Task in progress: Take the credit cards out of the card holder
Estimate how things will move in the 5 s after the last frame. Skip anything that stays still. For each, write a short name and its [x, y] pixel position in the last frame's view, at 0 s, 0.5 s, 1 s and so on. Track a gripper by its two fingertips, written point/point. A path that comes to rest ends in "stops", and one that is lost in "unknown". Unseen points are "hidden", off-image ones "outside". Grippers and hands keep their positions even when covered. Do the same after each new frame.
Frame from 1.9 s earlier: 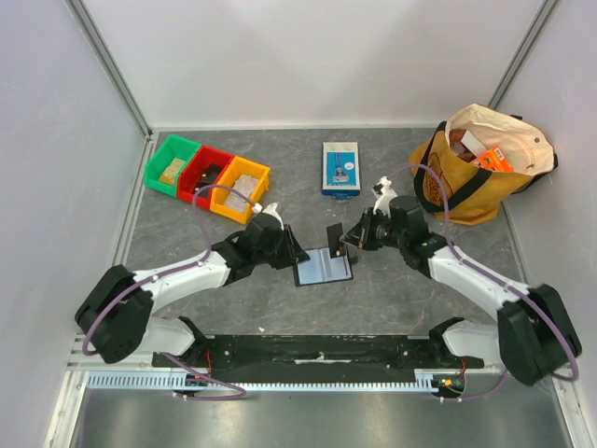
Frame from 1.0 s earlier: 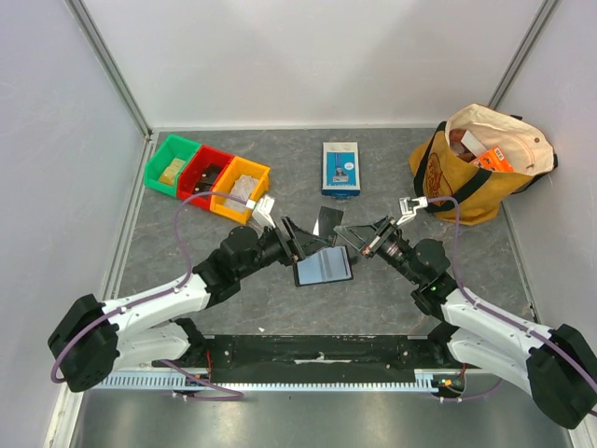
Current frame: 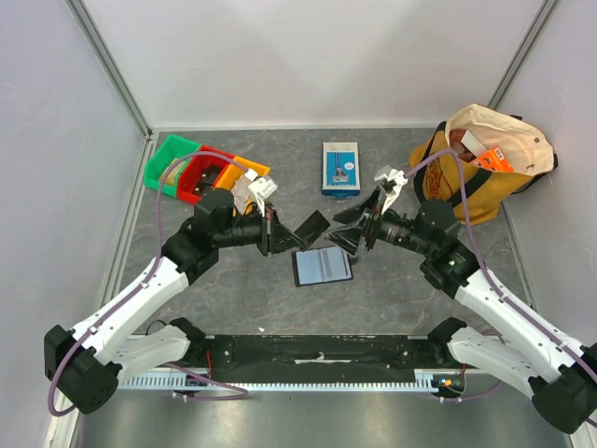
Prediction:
black credit card: [312, 230] [306, 251] [304, 259] [300, 247] [297, 222] [295, 213] [289, 207] [243, 185] [197, 165] [200, 175] [204, 180]
robot's left gripper: [304, 242]/[304, 242] [294, 261]/[294, 261] [290, 267]/[290, 267] [268, 232]/[284, 250] [278, 225]/[290, 229] [288, 218]/[293, 218] [288, 213]/[288, 213] [240, 189]/[240, 189] [195, 164]/[195, 164] [200, 182]/[200, 182] [202, 192]/[204, 187]
robot's right gripper: [323, 233]/[333, 217] [317, 251]/[319, 232] [310, 249]/[310, 249] [311, 238]/[311, 238] [311, 217]/[311, 217] [311, 212]/[311, 212] [311, 213]/[315, 213] [330, 221]/[350, 222] [336, 229]/[360, 228] stops

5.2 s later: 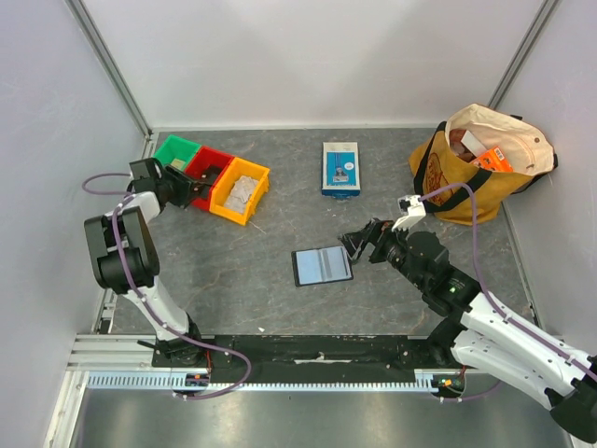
robot's left gripper: [197, 194]/[202, 183] [216, 194]/[229, 183] [294, 242]/[303, 241] [299, 265]/[304, 265] [293, 277]/[295, 277] [296, 278]/[298, 278] [298, 278]/[299, 278] [290, 278]/[291, 278] [301, 262]/[302, 262] [302, 267]/[302, 267] [303, 268]/[303, 268]
robot's right gripper: [340, 234]/[364, 232] [335, 254]/[360, 249] [329, 254]/[347, 250] [333, 262]/[345, 259] [334, 264]/[345, 261] [333, 264]/[338, 263] [313, 262]/[322, 260] [309, 262]/[320, 259] [318, 258]/[325, 257] [320, 262]/[324, 261] [322, 265]/[322, 265]

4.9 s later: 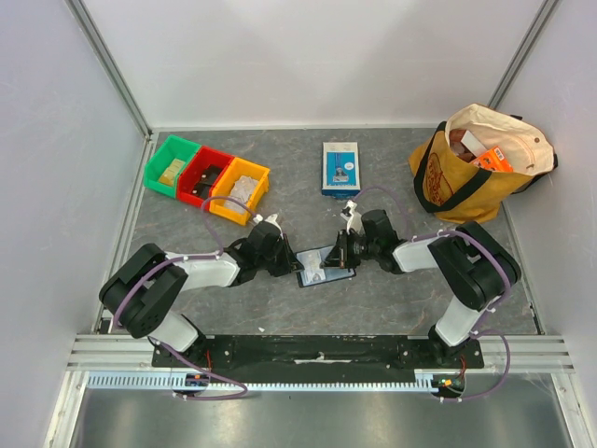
silver-white credit card: [313, 267] [321, 265] [332, 257] [332, 249] [323, 242] [319, 242] [318, 244] [284, 225] [258, 205] [237, 189] [241, 189]
robot's left gripper: [303, 268]/[303, 268] [302, 268]/[302, 268] [301, 270]/[301, 270] [298, 255]/[313, 252] [306, 252]/[314, 253] [310, 246]/[315, 249] [313, 246]/[313, 246] [282, 230]/[282, 230] [229, 207]/[229, 207] [235, 189]/[235, 189] [240, 185]/[240, 184]
robot's right gripper: [322, 266]/[322, 266] [329, 263]/[329, 263] [340, 257]/[340, 257] [341, 246]/[341, 246] [331, 239]/[331, 239] [330, 239]/[330, 239] [329, 242]/[329, 242] [333, 238]/[348, 233] [346, 235]/[367, 228] [349, 237]/[371, 230] [350, 239]/[373, 232]

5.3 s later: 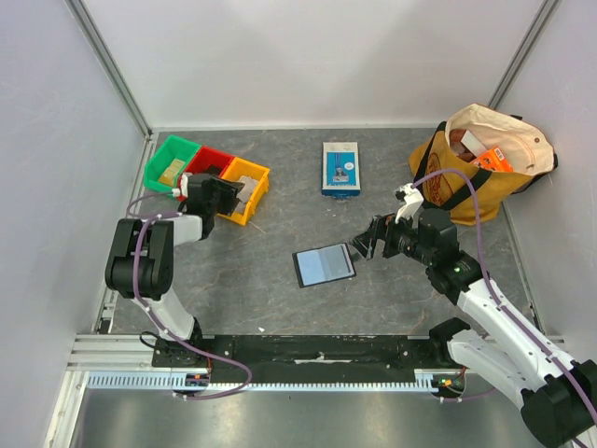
robot's left gripper: [238, 197]/[242, 184] [243, 191]/[253, 177] [300, 246]/[315, 244] [304, 275]/[313, 275] [303, 278]/[310, 278] [304, 279]/[310, 279] [300, 281]/[306, 281] [307, 263]/[313, 263] [303, 269]/[309, 268] [309, 271]/[313, 271] [303, 276]/[307, 276]
robot's right gripper: [350, 240]/[373, 232] [350, 242]/[372, 236] [337, 254]/[358, 249] [330, 259]/[349, 256] [331, 262]/[346, 260] [327, 264]/[335, 263] [311, 263]/[319, 262] [332, 258]/[345, 256] [333, 262]/[345, 259] [324, 264]/[331, 263] [312, 266]/[318, 265]

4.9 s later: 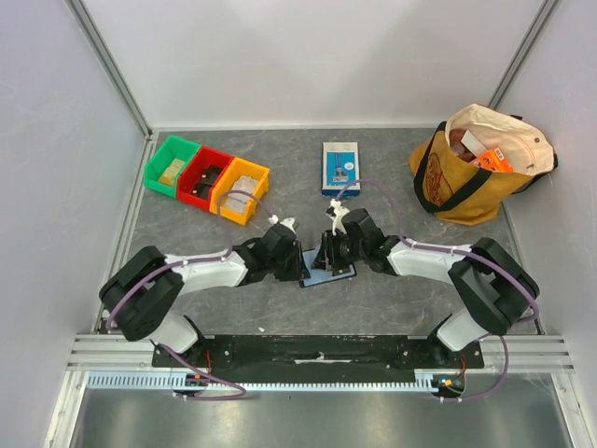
robot's left gripper: [305, 275]/[309, 275] [300, 274]/[305, 273] [303, 265]/[309, 265] [301, 269]/[308, 269] [301, 270]/[308, 270] [302, 271]/[309, 271] [293, 266]/[300, 265] [298, 259]/[305, 259] [300, 268]/[306, 268] stops
robot's right gripper: [313, 266]/[319, 265] [318, 262]/[328, 260] [335, 264]/[355, 263] [334, 269]/[350, 269] [334, 270]/[346, 271] [329, 270]/[336, 270] [306, 273]/[315, 270] [315, 262]/[337, 255] [331, 270]/[352, 265] [334, 273]/[349, 270] [339, 273]/[341, 273]

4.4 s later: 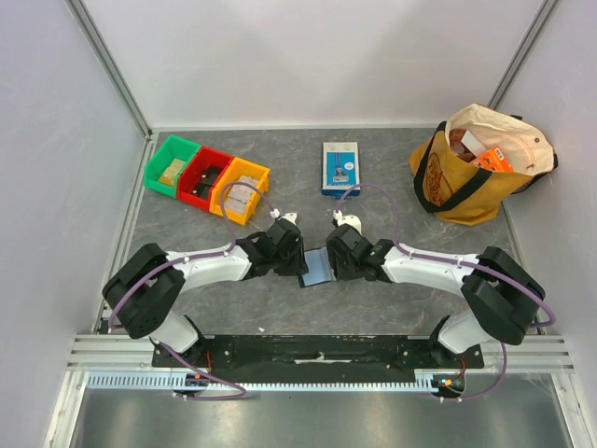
robot's left gripper: [300, 270]/[307, 270] [302, 272]/[308, 272] [303, 273]/[309, 273] [297, 270]/[303, 270] [291, 259]/[298, 258] [314, 258]/[321, 257] [319, 260]/[326, 259] [321, 263]/[327, 261] [322, 265]/[325, 264] stops
robot's right gripper: [334, 273]/[350, 270] [339, 273]/[342, 273] [334, 271]/[334, 271] [315, 273]/[316, 273] [309, 275]/[319, 269] [335, 254]/[340, 252] [338, 259]/[342, 258] stops

